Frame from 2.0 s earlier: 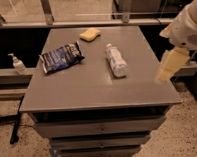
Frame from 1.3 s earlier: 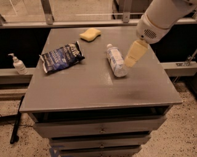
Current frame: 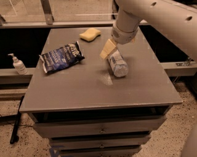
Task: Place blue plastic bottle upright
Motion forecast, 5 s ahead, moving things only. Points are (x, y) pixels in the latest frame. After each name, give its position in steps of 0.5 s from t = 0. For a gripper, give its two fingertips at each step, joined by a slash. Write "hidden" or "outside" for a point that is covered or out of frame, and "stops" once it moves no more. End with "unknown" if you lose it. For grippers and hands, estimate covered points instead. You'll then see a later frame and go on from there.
clear plastic bottle with blue label: (118, 61) (117, 61) (117, 61) (117, 61) (117, 61) (118, 60) (120, 56) (122, 53) (121, 49) (118, 44) (116, 41)
robot gripper with yellow fingers: (102, 59)/(133, 42) (94, 58)/(127, 43) (92, 58)/(125, 45) (92, 60)/(127, 46) (100, 60)/(124, 50) (107, 59)/(121, 52) (108, 55)/(122, 48) (110, 51)/(123, 45) (108, 46)/(120, 39) (105, 40)/(115, 32) (104, 38)/(113, 29)

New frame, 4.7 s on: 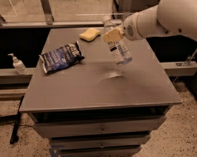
clear plastic bottle with blue label: (117, 42) (116, 41) (114, 40) (113, 41) (114, 46) (116, 46) (117, 46) stops
robot gripper with yellow fingers: (104, 38)/(114, 30) (104, 38)/(113, 29) (104, 39)/(113, 28) (104, 40)/(112, 29) (105, 46)/(113, 34) (109, 45)/(117, 34) (110, 45)/(119, 34) stops

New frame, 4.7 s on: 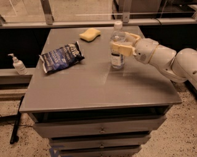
clear plastic bottle with blue label: (118, 46) (123, 46) (136, 45) (145, 56) (151, 58) (153, 55) (148, 50) (140, 50) (136, 52) (132, 53) (131, 54)
robot gripper with yellow fingers: (111, 45)/(120, 34) (115, 44)/(124, 34) (128, 42)/(138, 32) (136, 53)/(146, 43) (142, 54)/(153, 45) (144, 51)/(156, 42) (140, 47)/(153, 37) (133, 48)/(145, 38) (128, 50)/(141, 39) (124, 51)/(137, 40) (123, 52)/(135, 41)

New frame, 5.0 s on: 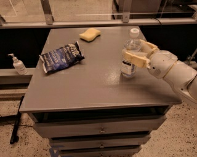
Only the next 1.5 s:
robot gripper with yellow fingers: (123, 52)/(135, 41) (122, 57)/(141, 40) (121, 61)/(147, 39) (120, 64)/(151, 38)

